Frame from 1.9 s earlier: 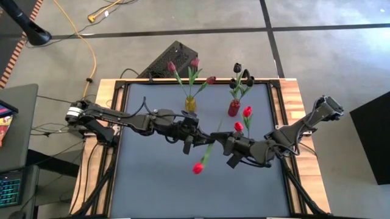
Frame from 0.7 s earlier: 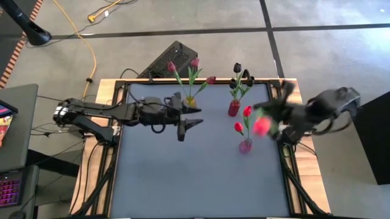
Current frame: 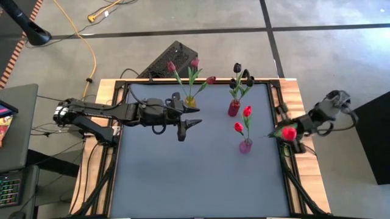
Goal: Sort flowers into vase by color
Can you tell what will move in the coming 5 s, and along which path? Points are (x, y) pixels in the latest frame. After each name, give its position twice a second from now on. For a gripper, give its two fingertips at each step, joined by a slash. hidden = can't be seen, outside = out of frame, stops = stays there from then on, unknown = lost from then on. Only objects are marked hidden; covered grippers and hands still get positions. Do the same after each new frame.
red tulip: (284, 133) (268, 138) (259, 137) (255, 136) (250, 136) (246, 141) (246, 140) (246, 140) (246, 140) (246, 140) (243, 136)
robot's left gripper: (199, 111)/(202, 120) (200, 113)/(202, 122) (201, 114)/(203, 123) (201, 114)/(203, 123) (201, 114)/(203, 123) (200, 114)/(203, 123) (201, 117)/(202, 127) (192, 116)/(192, 126) (160, 110)/(160, 115) (152, 117)/(152, 117) (153, 121)/(153, 121)
robot's right gripper: (269, 136)/(269, 136) (258, 140)/(258, 139) (251, 141)/(251, 141) (248, 142)/(248, 140) (248, 141)/(247, 133) (249, 142)/(248, 131) (259, 135)/(257, 125) (263, 112)/(265, 106) (262, 108)/(262, 108) (252, 126)/(252, 126) (248, 134)/(248, 134)

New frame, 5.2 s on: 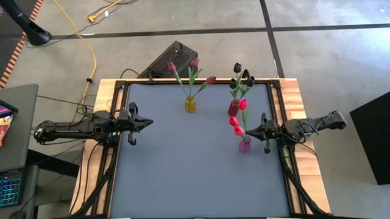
red tulip: (241, 133) (202, 125) (194, 129) (192, 133) (192, 133) (192, 133) (192, 133) (192, 133) (192, 133) (189, 132) (188, 128)
red tulip: (237, 127) (203, 121) (197, 120) (197, 120) (197, 120) (197, 120) (197, 120) (197, 120) (197, 120) (195, 120) (192, 121)
red tulip: (244, 116) (212, 112) (205, 112) stops
purple glass vase: (244, 145) (234, 138) (231, 136) (230, 136) (230, 136) (230, 136) (230, 137) (230, 137) (231, 138) (227, 140) hidden
robot's left gripper: (153, 122)/(153, 122) (153, 122)/(153, 122) (153, 122)/(153, 122) (154, 123)/(154, 123) (154, 128)/(154, 128) (154, 128)/(154, 128) (153, 130)/(153, 130) stops
robot's right gripper: (247, 133)/(247, 133) (247, 136)/(247, 136) (249, 131)/(249, 131) (237, 119)/(237, 118) (220, 127)/(222, 120) (214, 139)/(218, 130) (217, 141)/(221, 132) (219, 139)/(223, 130) (221, 140)/(225, 132) (215, 138)/(217, 134) (215, 139)/(218, 135)

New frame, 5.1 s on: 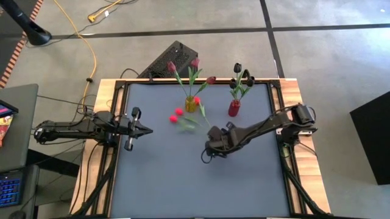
red tulip: (188, 127) (193, 122) (196, 128) (204, 121) (213, 114) (212, 112) (199, 117) (199, 119) (201, 121) (204, 123) (205, 124)
red tulip: (192, 121) (195, 117) (199, 122) (205, 117) (212, 112) (211, 109) (198, 113) (197, 114) (198, 115) (199, 116) (201, 118)
red tulip: (203, 113) (206, 109) (205, 114) (211, 111) (216, 108) (216, 107) (208, 111) (208, 113) (210, 114) stops
purple glass vase: hidden hidden (232, 151) (231, 149) (230, 147) (230, 145) (229, 144) (230, 144) (230, 145) stops
robot's left gripper: (153, 132)/(153, 132) (153, 132)/(153, 132) (152, 129)/(152, 129) (152, 128)/(152, 128) (155, 127)/(155, 127) (165, 132)/(165, 132) (183, 143)/(182, 146) (213, 141)/(208, 154) (232, 141)/(226, 154) (237, 143)/(231, 158) (236, 144)/(232, 155)
robot's right gripper: (215, 138)/(218, 134) (219, 139)/(223, 135) (225, 149)/(228, 145) (229, 142)/(232, 139) (226, 131)/(230, 129) (223, 144)/(227, 139) (222, 139)/(227, 135) stops

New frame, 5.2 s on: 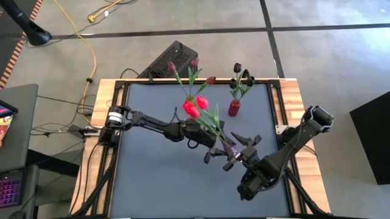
red tulip: (206, 124) (210, 129) (207, 128) (196, 126) (189, 122) (186, 119) (186, 117) stops
red tulip: (201, 119) (209, 123) (210, 120) (198, 116) (193, 113) (190, 112) stops
red tulip: (212, 117) (215, 122) (219, 119) (213, 115) (206, 113) (202, 110) stops
purple glass vase: (230, 148) (230, 148) (219, 143) (202, 138) (197, 137) stops
robot's left gripper: (235, 145)/(232, 155) (233, 145)/(232, 150) (225, 144)/(225, 148) (205, 133)/(205, 137) (201, 134)/(201, 138) (199, 131)/(200, 137) (198, 130)/(199, 139) (196, 130)/(196, 140) (184, 127)/(184, 137) (166, 124)/(165, 136) (147, 112)/(147, 124)
robot's right gripper: (222, 140)/(231, 132) (223, 139)/(233, 130) (229, 134)/(238, 125) (233, 129)/(242, 119) (233, 127)/(242, 117) (233, 126)/(242, 116) (233, 126)/(242, 116) (233, 127)/(242, 117) (233, 127)/(242, 117) (229, 130)/(237, 120) (218, 133)/(220, 122)

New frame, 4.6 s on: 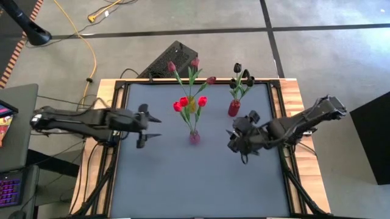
robot's left gripper: (162, 123)/(162, 134) (144, 110)/(145, 121) (145, 113)/(146, 122) (149, 117)/(150, 123) (150, 120)/(150, 120) (151, 122)/(151, 122) (151, 122)/(151, 122) (150, 119)/(150, 119) (150, 125)/(150, 125) stops
robot's right gripper: (227, 131)/(235, 121) (221, 130)/(223, 119) (230, 125)/(232, 117) (237, 121)/(238, 121) (240, 124)/(240, 123) stops

